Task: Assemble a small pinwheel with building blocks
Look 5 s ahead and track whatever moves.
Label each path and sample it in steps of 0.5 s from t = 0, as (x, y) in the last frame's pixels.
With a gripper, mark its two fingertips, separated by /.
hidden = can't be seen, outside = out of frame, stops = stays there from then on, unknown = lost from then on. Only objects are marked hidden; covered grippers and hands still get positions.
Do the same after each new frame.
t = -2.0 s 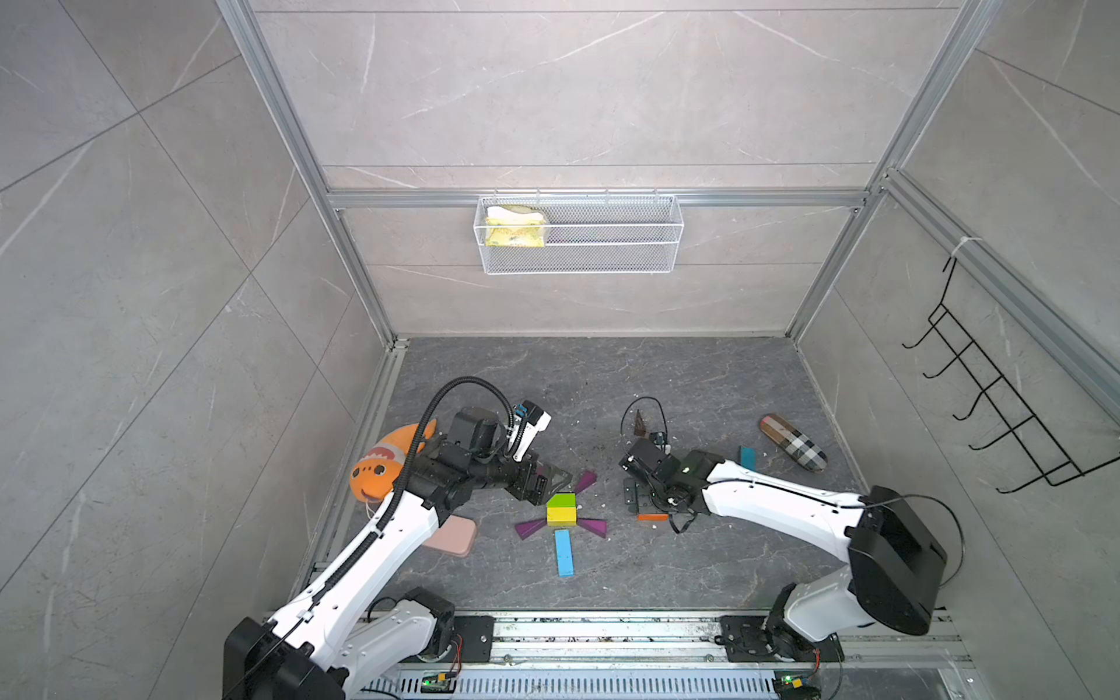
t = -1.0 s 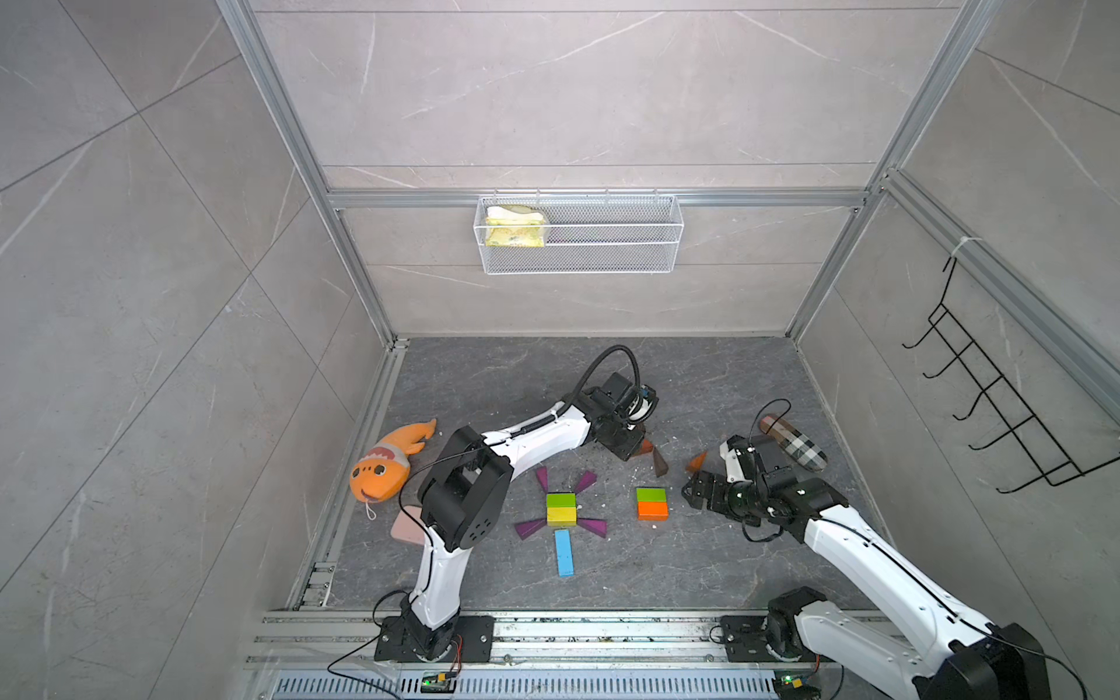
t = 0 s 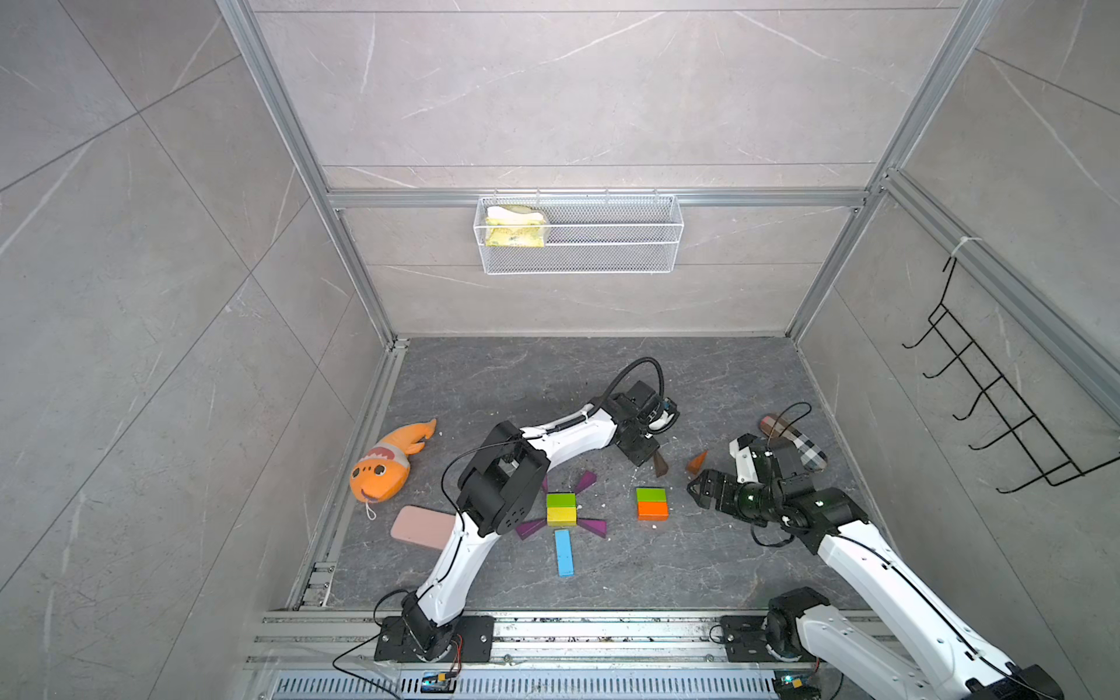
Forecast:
robot's left gripper: (640, 445)/(651, 456) (642, 443)/(654, 455) (646, 439)/(656, 451) (644, 442)/(655, 454) (646, 447)/(653, 454) (629, 437)/(639, 441) (616, 447)/(626, 447) (613, 452)/(623, 450) (619, 455)/(629, 453) (621, 462)/(631, 459) (620, 468)/(634, 464)

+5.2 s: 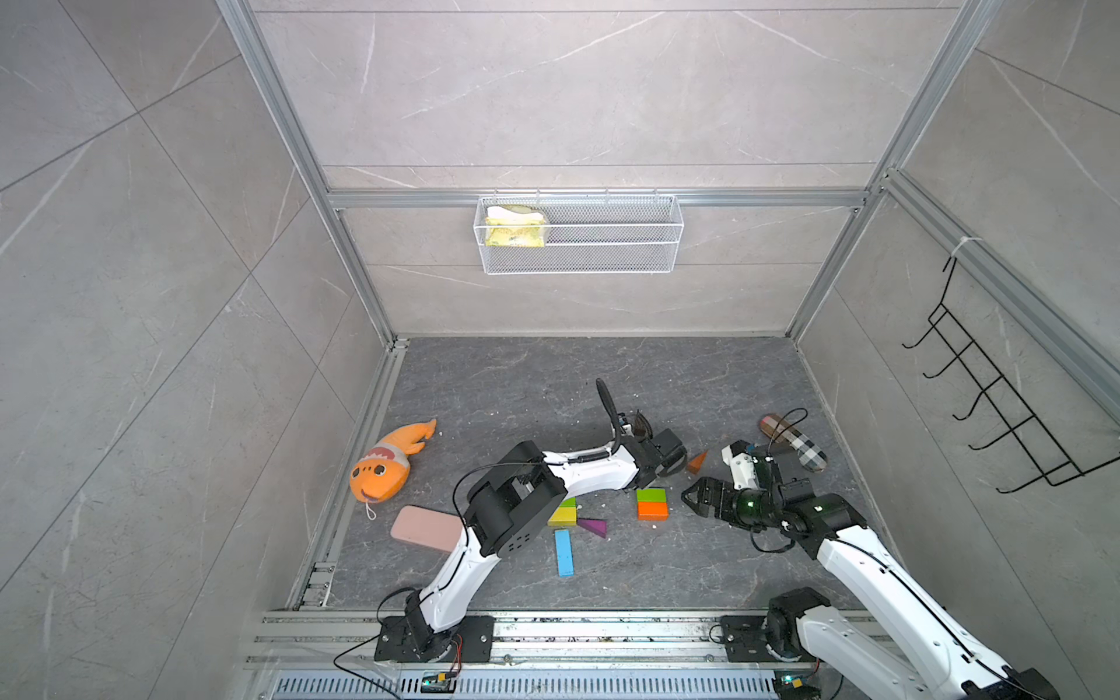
robot's left gripper: (620, 467)/(636, 463) (620, 474)/(639, 469) (626, 475)/(644, 470) (627, 475)/(645, 471) (612, 418)/(620, 418) (609, 425)/(616, 429) (611, 438)/(617, 444) (618, 452)/(625, 459) (617, 451)/(624, 458) (618, 448)/(626, 456) (605, 419)/(623, 435)
robot's right gripper: (682, 497)/(718, 508) (682, 498)/(717, 509) (682, 498)/(717, 509) (682, 498)/(717, 510) (679, 498)/(714, 509) (677, 490)/(711, 499) (675, 490)/(709, 500) (675, 491)/(709, 499) (674, 492)/(709, 501) (680, 487)/(716, 497) (688, 462)/(720, 476)

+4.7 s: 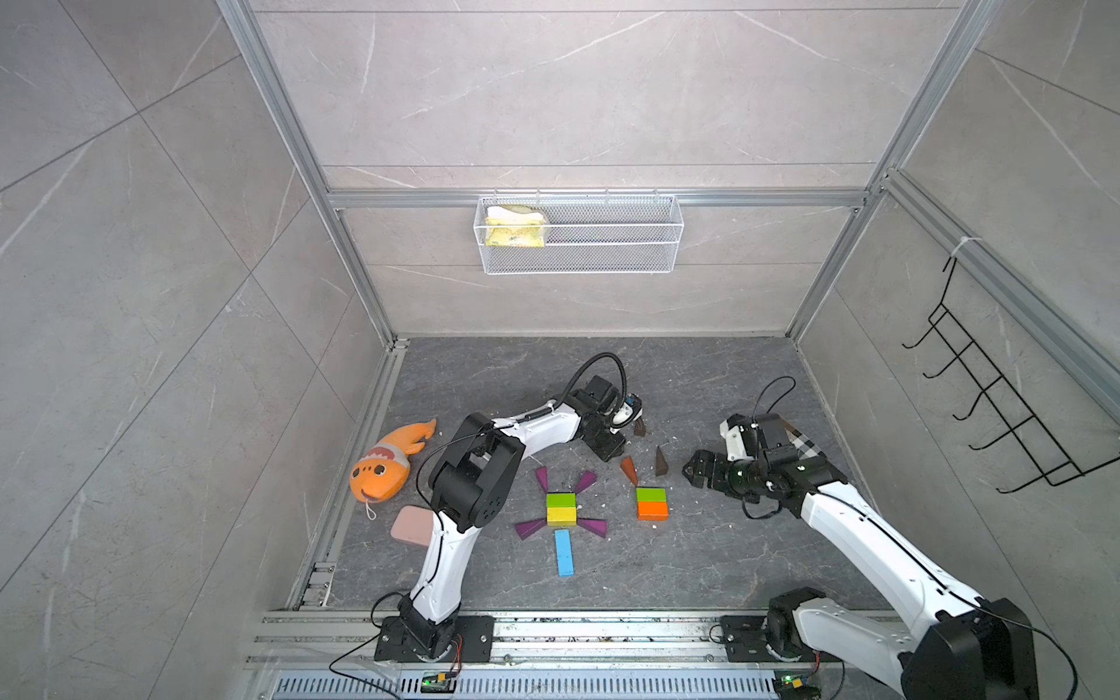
orange wedge block: hidden (697, 462) (697, 462) (697, 462) (697, 462) (694, 462) hidden (683, 446) hidden hidden (679, 481)
robot's left gripper: (613, 444)/(621, 453) (604, 404)/(634, 434) (598, 412)/(627, 445) (595, 411)/(625, 443) (594, 411)/(625, 442) (594, 412)/(624, 444) (591, 412)/(622, 444) (579, 404)/(613, 432) (564, 392)/(600, 417) stops
robot's right gripper: (684, 471)/(721, 482) (689, 464)/(719, 481) (686, 454)/(710, 471) (692, 459)/(709, 472) (692, 459)/(703, 468) (689, 462)/(698, 469) (689, 449)/(699, 450) (681, 453)/(689, 448) (689, 463)/(691, 453) (680, 474)/(679, 462) (677, 484)/(677, 473)

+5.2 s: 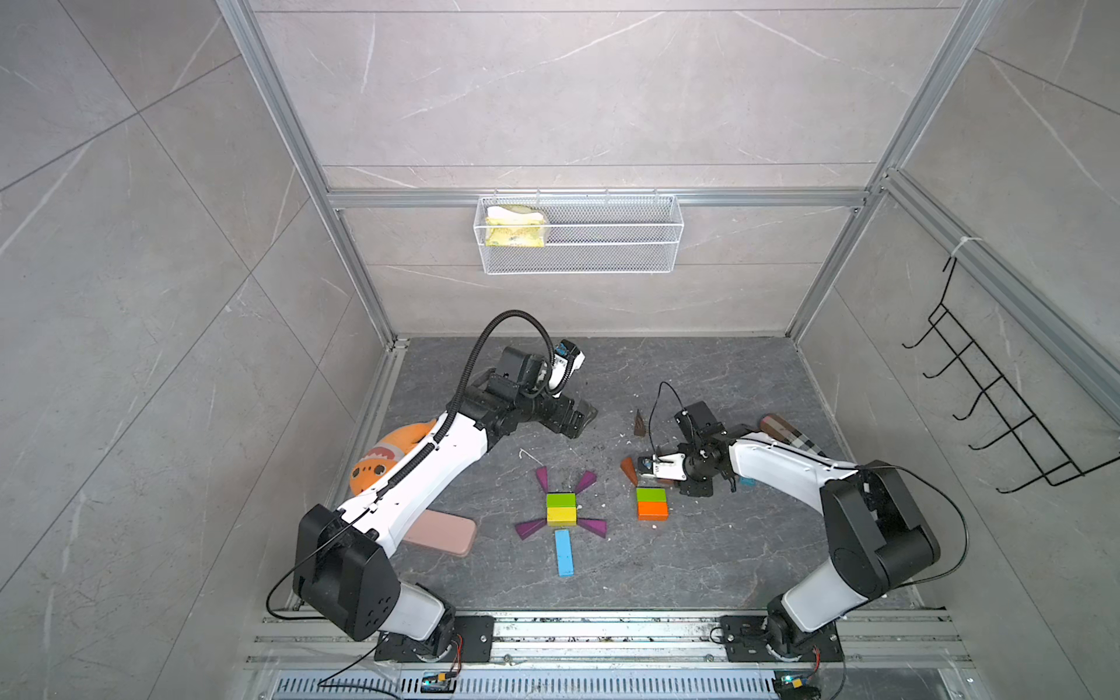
orange wedge block: (679, 481) hidden hidden hidden (679, 482) (679, 483) (679, 483) (677, 480) (675, 471) (659, 448) (645, 443)
robot's left gripper: (557, 392)/(594, 413) (557, 392)/(594, 413) (558, 392)/(595, 414) (566, 395)/(601, 418) (566, 395)/(601, 418) (567, 395)/(601, 418) (566, 395)/(599, 418) (566, 392)/(598, 414) (575, 396)/(601, 415) (624, 421)/(632, 422) (636, 439)/(643, 439)
robot's right gripper: (678, 486)/(677, 475) (673, 463)/(674, 452) (680, 474)/(679, 463) (684, 485)/(682, 474) (684, 493)/(677, 451) (692, 477)/(703, 432) (691, 498)/(700, 466) (684, 494)/(690, 473) (684, 479)/(688, 467) (666, 457)/(670, 444) (652, 450)/(655, 436)

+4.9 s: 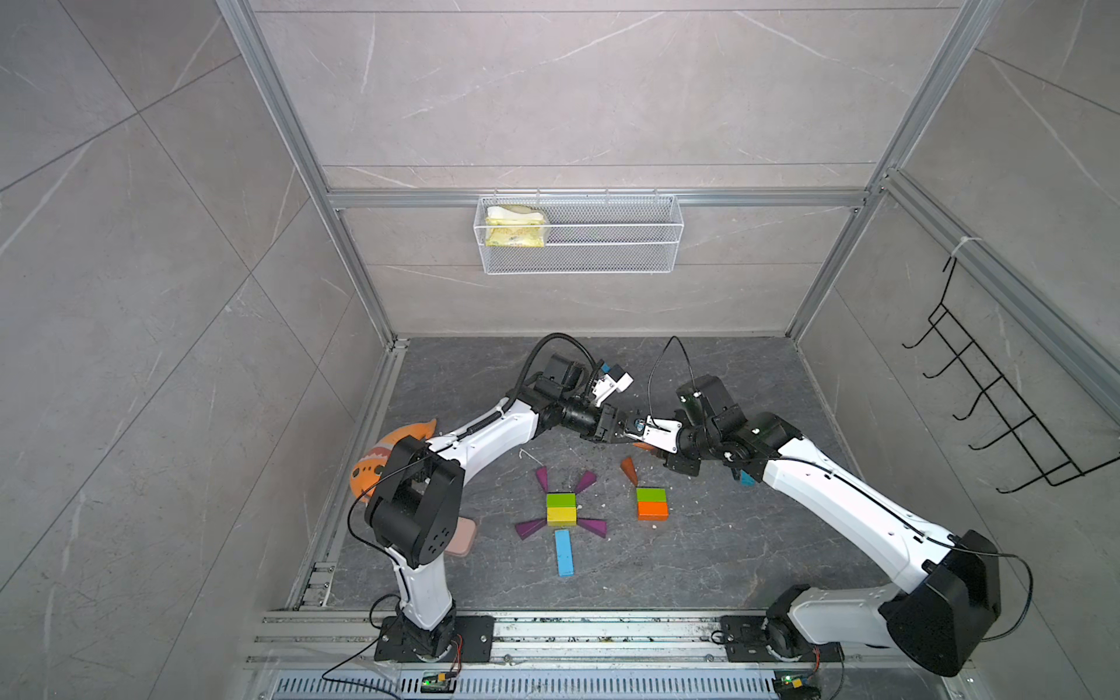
orange wedge block: (646, 444) (641, 436) (637, 428) (630, 418) (625, 402) (624, 402) (622, 404) (621, 406) hidden hidden (682, 485)
robot's left gripper: (636, 438)/(643, 438) (637, 440)/(638, 439) (635, 434)/(636, 434) (620, 422)/(621, 421) (617, 404)/(618, 402) (616, 406)/(617, 405) (615, 407)/(616, 406) (613, 410)/(615, 407) (584, 415)/(602, 385) (528, 404)/(558, 393) (525, 407)/(555, 400)
robot's right gripper: (654, 451)/(657, 437) (649, 447)/(652, 433) (648, 451)/(664, 407) (650, 448)/(672, 413) (620, 433)/(634, 410) (624, 411)/(638, 394) (622, 409)/(632, 396) (622, 410)/(629, 400) (643, 409)/(649, 399) (684, 433)/(686, 421) (698, 495)/(694, 484)

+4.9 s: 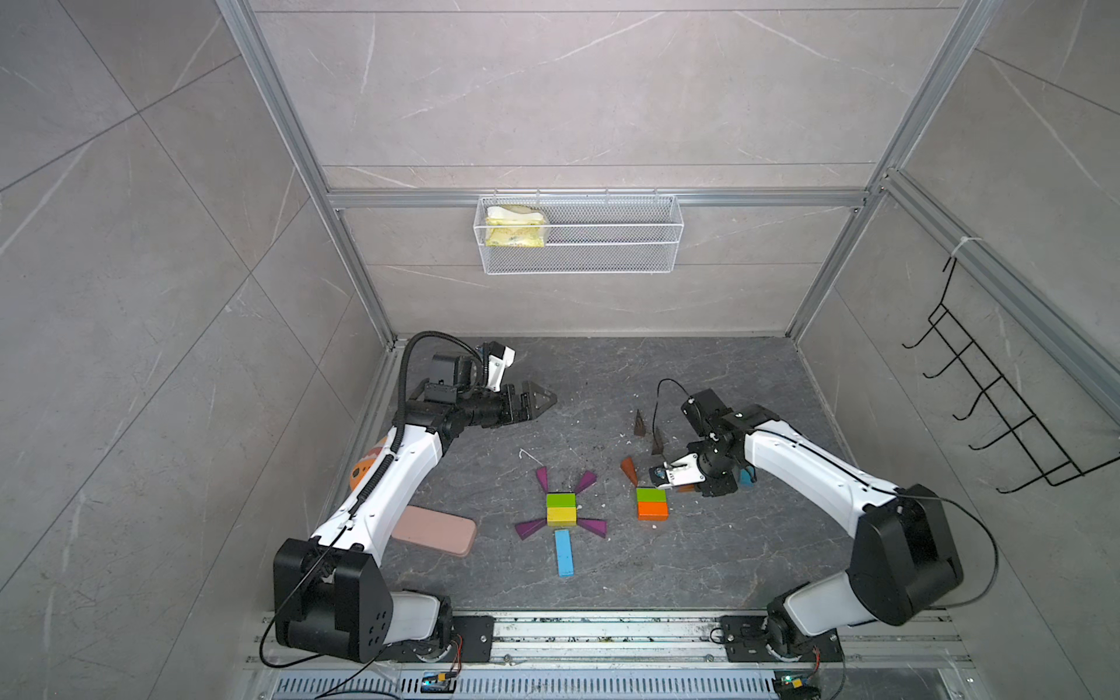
robot's left gripper: (525, 407)/(555, 400) (525, 407)/(555, 401) (526, 409)/(556, 403) (526, 410)/(556, 404) (526, 410)/(556, 405) (527, 411)/(557, 405) (566, 432)/(594, 443) (637, 447)/(640, 450) (661, 457)/(662, 458) (657, 465)/(659, 466) (659, 475)/(661, 476)
robot's right gripper: (700, 490)/(696, 478) (688, 484)/(684, 474) (682, 476)/(677, 466) (680, 476)/(675, 466) (680, 478)/(673, 465) (681, 478)/(673, 460) (699, 419)/(714, 400) (694, 440)/(736, 437) (706, 479)/(720, 483) (695, 481)/(709, 486) (687, 478)/(700, 482)

